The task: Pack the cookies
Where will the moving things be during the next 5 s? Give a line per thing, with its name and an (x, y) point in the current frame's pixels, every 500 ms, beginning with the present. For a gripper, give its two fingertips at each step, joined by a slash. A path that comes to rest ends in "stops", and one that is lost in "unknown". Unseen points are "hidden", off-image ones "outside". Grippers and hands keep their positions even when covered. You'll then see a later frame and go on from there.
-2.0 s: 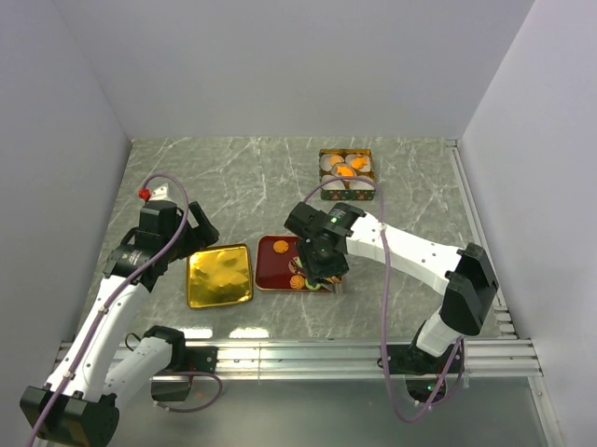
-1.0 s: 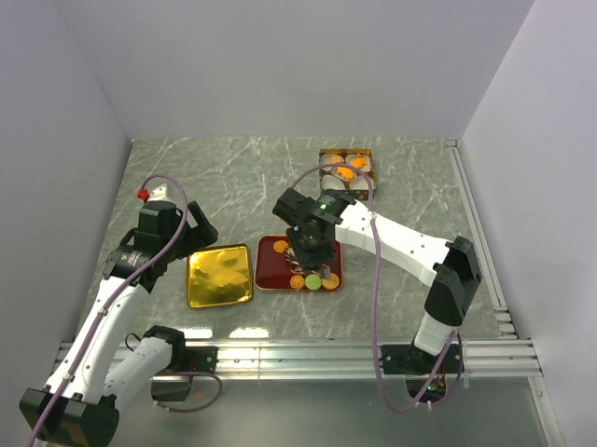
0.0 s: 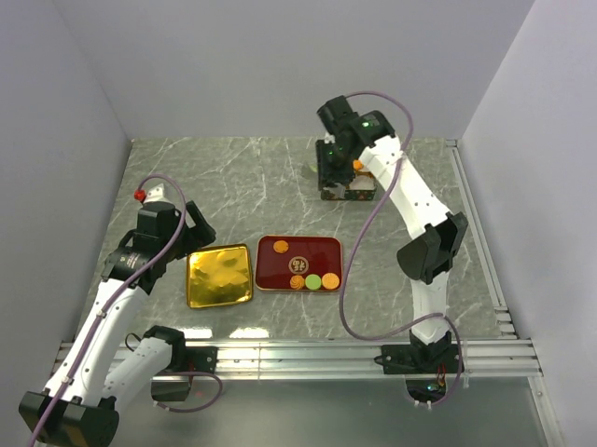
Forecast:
green round cookie: (311, 170) (326, 169) (328, 177) (330, 179) (332, 180) (333, 180) (333, 181) (332, 183) (332, 183) hidden (332, 183)
metal tongs: (326, 180) (342, 176) (343, 181) (344, 180) (347, 180) (347, 180) (347, 178) (346, 178) (337, 203) (324, 248) (317, 272)
robot's right gripper: (320, 188)/(331, 188) (342, 179)/(352, 181) (337, 189)/(348, 190) (339, 187)/(349, 188) (341, 186)/(351, 188) (341, 186)/(352, 188) (339, 186)/(353, 188) (340, 181)/(355, 183) (328, 204)/(344, 204) (324, 267)/(340, 263) (314, 286)/(330, 280)

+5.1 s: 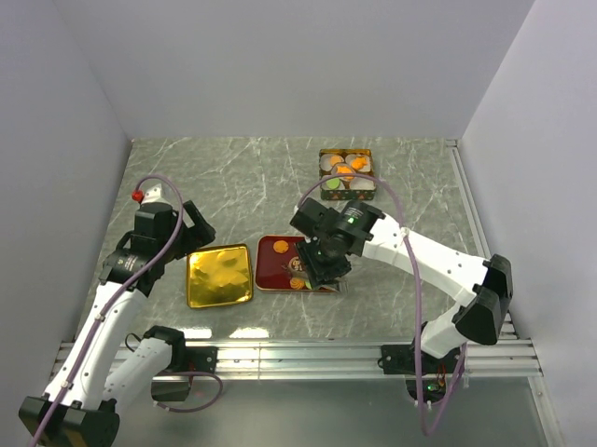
orange swirl cookie: (297, 281) (297, 281) (297, 281) (297, 281) (297, 281) hidden hidden (268, 255) (266, 223) (292, 189) (329, 167)
metal tongs: (315, 278) (314, 287) (314, 287) (314, 288) (314, 288) (312, 287) (303, 280) (290, 266) (288, 234) (313, 200) (348, 176)
robot's right gripper: (313, 288)/(329, 281) (311, 295)/(326, 287) (314, 297)/(329, 289) (313, 297)/(326, 289) (312, 301)/(325, 293) (316, 303)/(326, 296) (300, 287)/(309, 281) (289, 276)/(298, 270) (285, 244)/(294, 241) (305, 208)/(315, 208) (349, 178)/(357, 181)

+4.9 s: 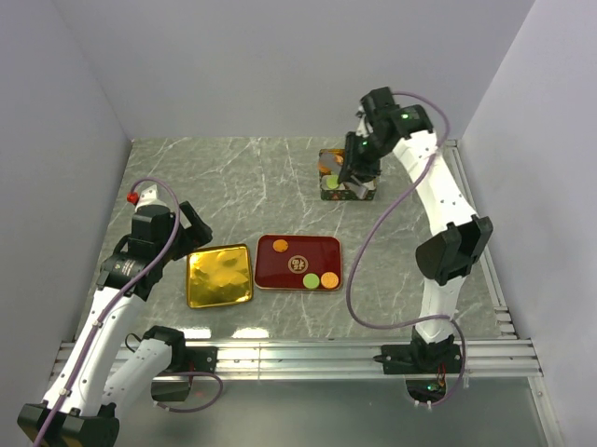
orange swirl cookie: (325, 167) (346, 168) (365, 170) (363, 180) (360, 185) stops
metal tongs: (344, 177) (363, 173) (379, 171) (375, 182) (372, 185) (374, 178) (393, 170) (418, 177) (428, 209) (416, 250) (401, 272)
robot's right gripper: (338, 183)/(347, 185) (363, 177)/(371, 181) (375, 180)/(383, 184) (372, 187)/(380, 191) (369, 188)/(379, 193) (371, 182)/(382, 188) (378, 176)/(391, 182) (416, 184)/(428, 192) (417, 216)/(430, 222) (403, 254)/(416, 262) (391, 270)/(407, 281)

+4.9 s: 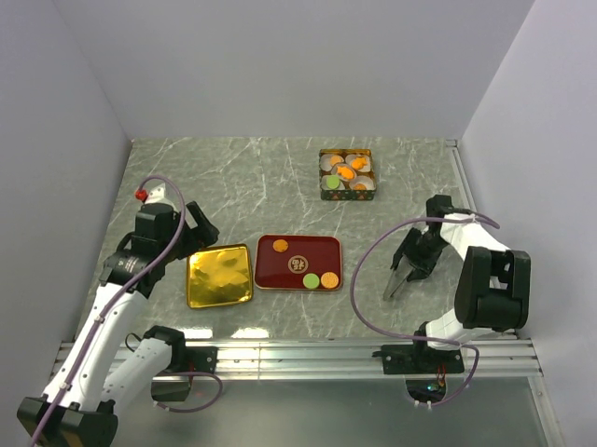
green Christmas tin lid with gold inside: (219, 276) (219, 276) (219, 276) (219, 276) (219, 276) (219, 276) (219, 277) (195, 273) (198, 235) (231, 170) (267, 123)
robot's left gripper: (188, 244)/(217, 230) (191, 245)/(221, 232) (198, 249)/(228, 238) (201, 263)/(230, 252) (208, 259)/(233, 239) (208, 255)/(229, 236) (210, 253)/(220, 244) (211, 250)/(212, 250) (215, 209)/(215, 208) (245, 137)/(245, 137) (261, 104)/(261, 104)
robot's right gripper: (392, 268)/(407, 279) (387, 268)/(410, 286) (386, 250)/(414, 266) (368, 236)/(396, 251) (358, 238)/(387, 248) (356, 241)/(383, 250) (352, 241)/(379, 250) (347, 240)/(374, 248) (342, 214)/(368, 223) (312, 193)/(327, 210) (309, 151)/(303, 176)

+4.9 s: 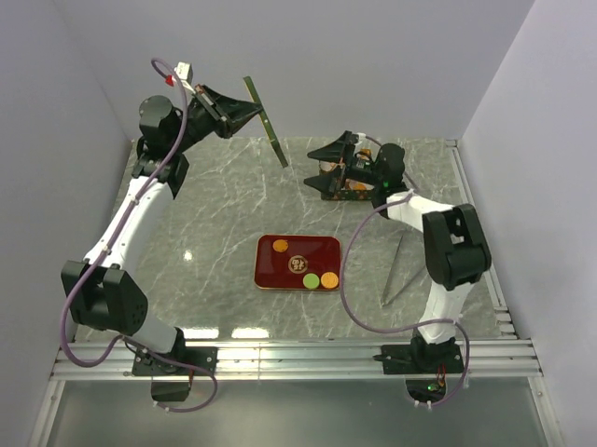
green Christmas tin lid with gold inside: (266, 122) (274, 128) (280, 138) (281, 138) (289, 139) (295, 139) (300, 138) (341, 132) (351, 147) (344, 157) (339, 164)
robot's left gripper: (260, 105)/(260, 105) (261, 111)/(261, 110) (261, 122)/(261, 121) (256, 131)/(256, 131) (261, 138)/(260, 138) (261, 136)/(260, 135) (263, 134)/(261, 131) (277, 158)/(274, 143) (302, 168)/(313, 158) (313, 198)/(326, 193) (314, 185)/(328, 179)
robot's right gripper: (308, 156)/(304, 180) (306, 137)/(295, 160) (295, 142)/(289, 153) (299, 136)/(296, 140) (312, 126)/(309, 130) (312, 129)/(307, 136) (311, 136)/(310, 138) (361, 132)/(360, 133) (367, 145)/(366, 146) (358, 153)/(357, 155) (351, 159)/(350, 160)

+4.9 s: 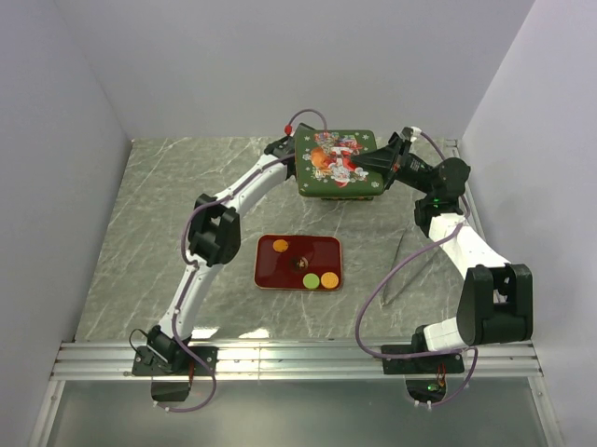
green round cookie: hidden hidden hidden (273, 206) (264, 213) (263, 213) (263, 213) (263, 213) (263, 213) hidden hidden
orange swirl cookie: hidden hidden hidden (301, 206) (292, 217) hidden (291, 218) (291, 218) (291, 218) (291, 218) hidden
green Christmas tin lid with gold inside: (339, 164) (339, 164) (336, 167) (333, 169) (333, 189) (315, 196) (295, 189) (280, 185) (275, 186) (275, 191) (274, 197)
square cookie tin with paper cups: (347, 174) (347, 174) (323, 177) (291, 195) (278, 205) stops
robot's left gripper: (313, 186)/(327, 180) (316, 191)/(323, 188) (292, 195)/(294, 194) (262, 211)/(264, 211) (246, 217)/(252, 216) (223, 202)/(241, 196) (213, 204)/(237, 192) (225, 206)/(244, 194) (236, 216)/(252, 204) (242, 213)/(256, 201) (244, 215)/(256, 204)
robot's right gripper: (351, 158)/(350, 160) (351, 159)/(350, 161) (347, 161)/(346, 162) (344, 163)/(343, 165) (339, 183)/(339, 185) (326, 190)/(326, 191) (298, 183)/(299, 184) (282, 178)/(282, 179) (278, 182)/(278, 184) (278, 188)/(278, 189) (278, 195)/(279, 196)

